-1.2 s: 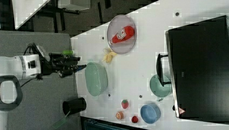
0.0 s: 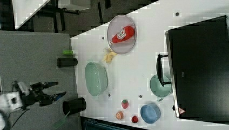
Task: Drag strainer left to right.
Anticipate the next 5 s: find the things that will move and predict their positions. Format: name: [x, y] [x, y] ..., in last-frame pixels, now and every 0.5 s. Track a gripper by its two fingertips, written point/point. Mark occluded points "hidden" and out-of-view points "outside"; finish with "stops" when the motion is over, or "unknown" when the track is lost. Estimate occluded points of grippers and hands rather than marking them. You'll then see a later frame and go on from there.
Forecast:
green oval strainer: [96, 79] [96, 79] [97, 79] [98, 79] [99, 79] [104, 78] [111, 77] [119, 76] [126, 76] [134, 77] [139, 78]
robot gripper: [58, 83]/[66, 93] [74, 79]/[79, 90] [88, 75]/[92, 88] [94, 74]/[97, 87] [99, 73]/[102, 87] [107, 71]/[109, 86] [116, 70]/[117, 86] [124, 68]/[125, 85] [134, 68]/[134, 86] [144, 69]/[144, 87] [144, 70]/[144, 89]

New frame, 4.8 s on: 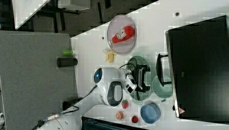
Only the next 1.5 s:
robot gripper: [150, 69]/[150, 88] [128, 72]/[130, 90] [101, 75]/[107, 91] [75, 77]/[84, 93]

